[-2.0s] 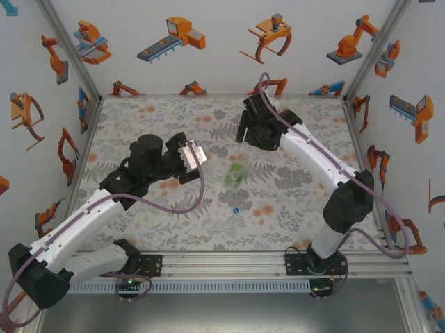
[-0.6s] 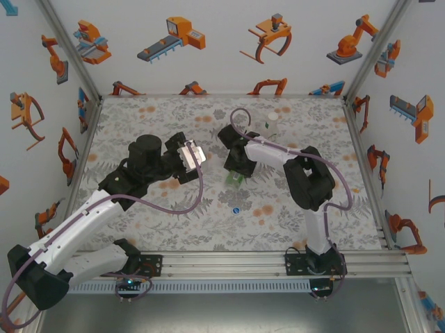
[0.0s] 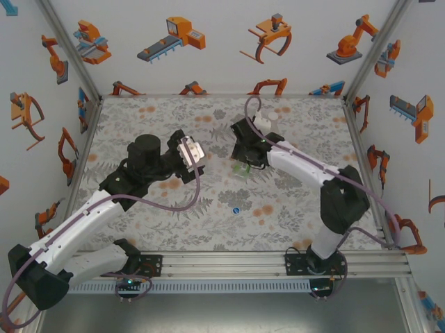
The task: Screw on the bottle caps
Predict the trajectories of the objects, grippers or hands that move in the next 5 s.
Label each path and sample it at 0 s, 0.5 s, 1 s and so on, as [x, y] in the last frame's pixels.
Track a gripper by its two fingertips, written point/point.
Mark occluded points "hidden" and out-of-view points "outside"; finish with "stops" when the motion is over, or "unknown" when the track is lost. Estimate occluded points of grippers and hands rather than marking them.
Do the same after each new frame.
clear bottle with green label: [243, 165] [242, 153] [242, 141] [239, 140] [238, 141] [239, 139] [228, 135] [210, 130] [192, 124] [188, 128] [185, 132]
robot's left gripper: [199, 139]/[210, 161] [211, 130]/[220, 153] [218, 126]/[223, 154] [236, 128]/[231, 159] [246, 133]/[240, 158] [249, 138]/[244, 157] [247, 139]/[244, 157] [227, 133]/[229, 151] [195, 122]/[201, 137] [193, 136]/[199, 150] [184, 130]/[193, 145]
robot's right gripper: [241, 145]/[254, 150] [240, 124]/[253, 123] [238, 128]/[246, 115] [235, 142]/[238, 123] [238, 143]/[241, 123] [238, 141]/[242, 121] [239, 144]/[244, 120] [243, 144]/[254, 121] [234, 144]/[246, 137] [228, 175]/[240, 172] [227, 181]/[237, 179]

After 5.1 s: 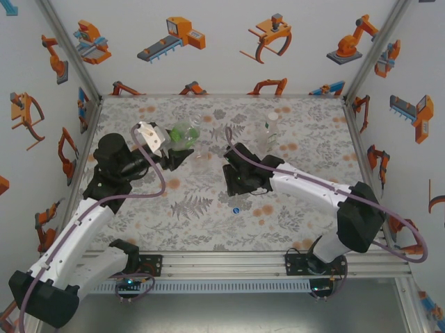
clear bottle with green label: [184, 133] [184, 133] [184, 133] [184, 133] [184, 133] [184, 133] [184, 133] [184, 133] [185, 133] [193, 136] [205, 149]
white bottle cap: [282, 198] [282, 198] [282, 198] [282, 198] [282, 198] [282, 198] [282, 198] [282, 198] [282, 197] [277, 188] [261, 169]
robot's left gripper: [183, 130]/[192, 144] [183, 130]/[192, 144] [184, 130]/[193, 144] [183, 130]/[192, 144] [183, 130]/[192, 144] [183, 130]/[192, 143] [183, 130]/[192, 143] [183, 130]/[192, 143] [183, 130]/[192, 143] [189, 134]/[197, 147] [205, 149]/[210, 164]
robot's right gripper: [227, 181]/[238, 179] [254, 183]/[265, 183] [278, 188]/[289, 190] [278, 186]/[291, 188] [278, 187]/[289, 189] [278, 186]/[288, 187] [278, 186]/[288, 188] [278, 186]/[288, 188] [279, 187]/[287, 188] [275, 175]/[283, 176] [260, 154]/[266, 153]

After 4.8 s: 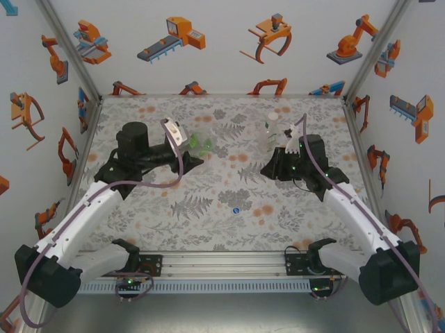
clear bottle with green label: [201, 142] [210, 160] [214, 171] [216, 178] [216, 180] [216, 180] [215, 180] [212, 182] [211, 176] [209, 164] [207, 159]
white bottle cap: [265, 173] [255, 164] [248, 169] [242, 174] [239, 176] [238, 177] [236, 177] [235, 178] [232, 171] [230, 157] [229, 149]
robot's left gripper: [199, 140]/[205, 154] [209, 158]/[212, 173] [212, 170]/[212, 186] [213, 173]/[213, 189] [212, 175]/[212, 191] [211, 175]/[211, 191] [211, 174]/[211, 190] [211, 176]/[210, 192] [208, 170]/[209, 186] [204, 159]/[208, 175] [202, 155]/[207, 170]
robot's right gripper: [264, 159]/[270, 160] [253, 152]/[257, 147] [245, 168]/[247, 158] [240, 174]/[241, 162] [238, 178]/[238, 165] [235, 180]/[235, 168] [233, 179]/[233, 167] [232, 182]/[232, 169] [230, 168]/[232, 158] [237, 142]/[240, 142] [238, 136]/[240, 140]

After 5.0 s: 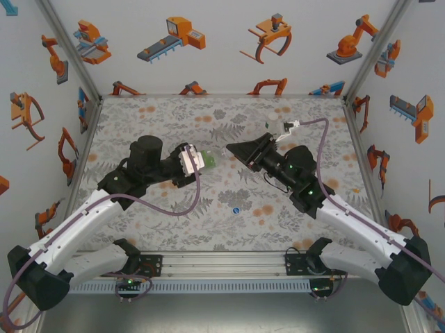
clear bottle with green label: [207, 159] [208, 163] [212, 172] [214, 177] [214, 177] [213, 175] [211, 170] [208, 164] [207, 162] [211, 167] [213, 175]
white bottle cap: [229, 149] [230, 156] [234, 168] [236, 174] [236, 174] [235, 172] [232, 165] [229, 159] [227, 156] [232, 162] [234, 171]
robot's left gripper: [202, 155]/[207, 170] [206, 156]/[210, 172] [211, 168]/[212, 185] [212, 171]/[212, 189] [212, 171]/[212, 188] [211, 172]/[211, 189] [208, 164]/[210, 181] [204, 159]/[208, 176] [204, 157]/[208, 174] [208, 162]/[210, 179] [210, 169]/[210, 186]
robot's right gripper: [238, 136]/[240, 140] [238, 134]/[244, 136] [242, 172]/[247, 152] [238, 187]/[237, 165] [234, 182]/[234, 165] [233, 179]/[234, 165] [233, 159]/[238, 151] [232, 144]/[237, 144] [232, 141]/[237, 144] [241, 149]/[251, 140] [235, 182]/[238, 161]

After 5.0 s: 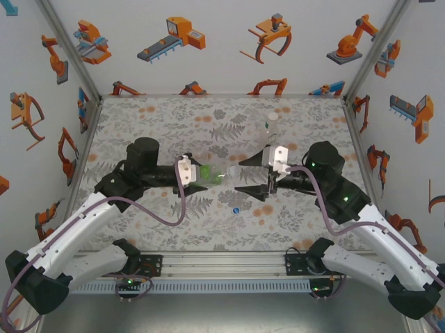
clear bottle with green label: [213, 175] [213, 178] [213, 178] [209, 169] [207, 165] [205, 162] [207, 164] [211, 173] [212, 176] [211, 170] [210, 165]
white bottle cap: [234, 171] [235, 177] [234, 176] [229, 165] [227, 160] [225, 157] [226, 159] [231, 171] [232, 174] [231, 168] [230, 162]
robot's left gripper: [210, 169]/[210, 186] [211, 173]/[211, 190] [211, 173]/[211, 190] [207, 163]/[209, 180] [202, 156]/[207, 173] [200, 155]/[204, 171] [205, 160]/[208, 176] [210, 169]/[211, 185] [212, 171]/[212, 188] [212, 171]/[212, 188] [207, 161]/[209, 177]
robot's right gripper: [235, 183]/[238, 161] [234, 184]/[234, 168] [233, 180]/[234, 168] [228, 159]/[232, 150] [229, 142]/[233, 142] [228, 140]/[232, 142] [238, 145]/[246, 139] [233, 181]/[236, 161] [230, 181]/[231, 165] [230, 177]/[231, 164] [227, 158]/[232, 148]

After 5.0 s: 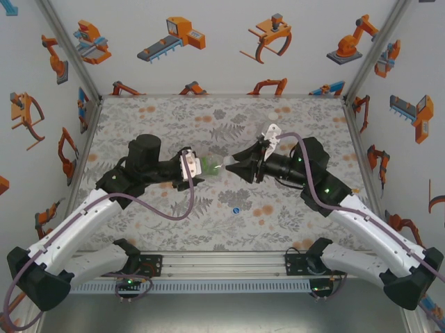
clear bottle with green label: [210, 165] [207, 159] [206, 155] [206, 155] [212, 168] [222, 172] [222, 174] [222, 171] [222, 150] [233, 139] [230, 133]
white bottle cap: [229, 162] [226, 153] [224, 148] [225, 146] [227, 161] [238, 169] [238, 172] [238, 166] [234, 133] [246, 119] [241, 119]
robot's left gripper: [206, 161]/[209, 177] [202, 153]/[207, 169] [200, 150]/[206, 165] [206, 150]/[210, 166] [220, 163]/[216, 183] [231, 170]/[224, 189] [231, 172]/[225, 191] [230, 166]/[226, 185] [226, 146]/[230, 164] [233, 134]/[241, 150] [229, 131]/[236, 146]
robot's right gripper: [228, 157]/[232, 148] [230, 140]/[234, 140] [231, 137]/[234, 140] [233, 139]/[238, 134] [248, 155]/[251, 128] [241, 179]/[236, 154] [241, 179]/[238, 162] [239, 170]/[238, 153] [236, 127]/[242, 117] [255, 101]/[262, 99] [250, 108]/[262, 107]

